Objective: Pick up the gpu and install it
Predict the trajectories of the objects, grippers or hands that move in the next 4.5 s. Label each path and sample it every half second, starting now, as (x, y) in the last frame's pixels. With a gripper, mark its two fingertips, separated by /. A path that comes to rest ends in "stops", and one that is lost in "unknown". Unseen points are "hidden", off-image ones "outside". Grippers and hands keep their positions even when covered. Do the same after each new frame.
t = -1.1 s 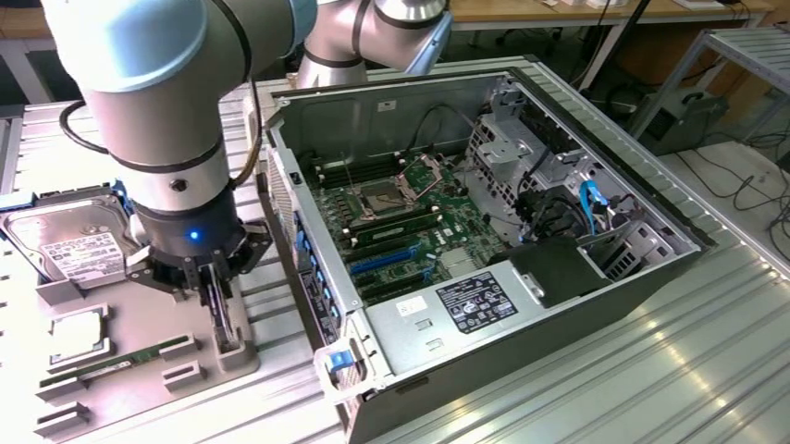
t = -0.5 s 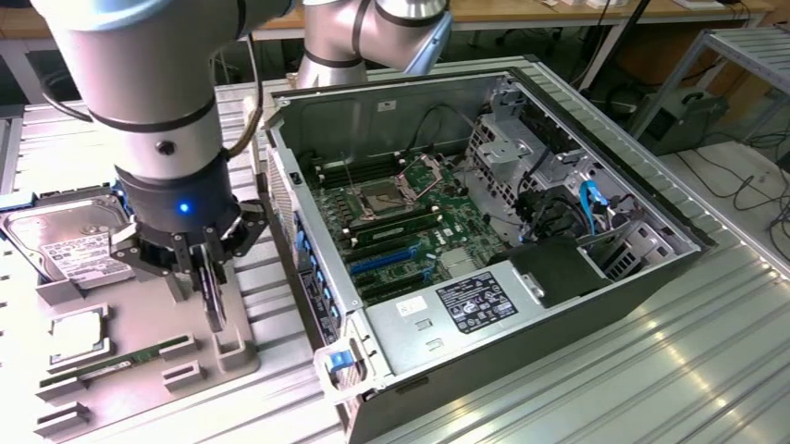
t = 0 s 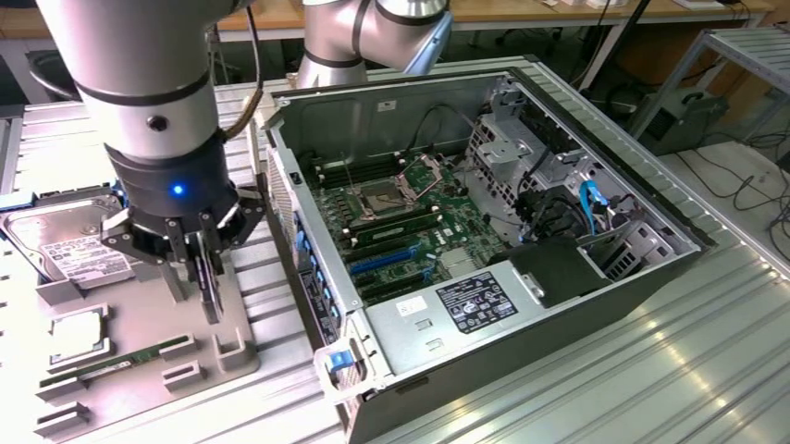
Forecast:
graphics card: (202, 271) (197, 251) (191, 234) (186, 218) (181, 202) (176, 188) (175, 184) (178, 183) (189, 179) (203, 175)
gripper: (214, 265)/(196, 270) (208, 246)/(188, 250) (204, 233)/(183, 238) (199, 217)/(177, 222) (194, 201)/(171, 206) (190, 186)/(165, 191) (189, 184)/(165, 189) (192, 184)/(167, 188) (205, 182)/(181, 186) (218, 179)/(194, 183)

